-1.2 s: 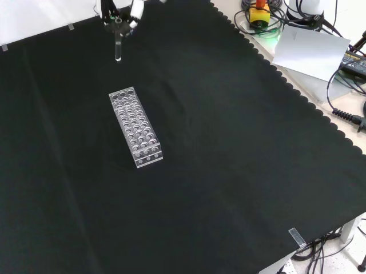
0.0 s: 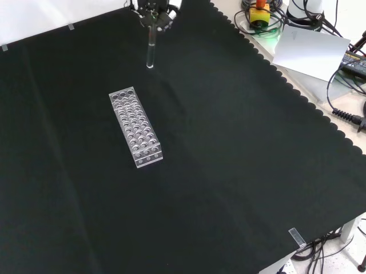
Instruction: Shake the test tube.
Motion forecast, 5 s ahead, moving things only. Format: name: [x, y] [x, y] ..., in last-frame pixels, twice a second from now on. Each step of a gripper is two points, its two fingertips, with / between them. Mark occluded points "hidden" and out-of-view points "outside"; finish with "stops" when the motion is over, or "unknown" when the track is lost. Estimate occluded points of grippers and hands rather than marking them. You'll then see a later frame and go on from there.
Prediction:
clear test tube: [152, 41] [146, 29] [139, 17] [133, 5] [142, 33] [148, 44] [137, 26] [133, 21] [129, 15] [134, 33] [140, 46]
robot gripper: [149, 22]/[157, 23] [142, 15]/[150, 16] [136, 7]/[144, 8] [129, 0]/[137, 0] [138, 17]/[146, 18] [145, 27]/[153, 28] [133, 12]/[141, 13] [129, 7]/[137, 7] [125, 2]/[133, 2] [130, 17]/[138, 18] [136, 28]/[144, 29]

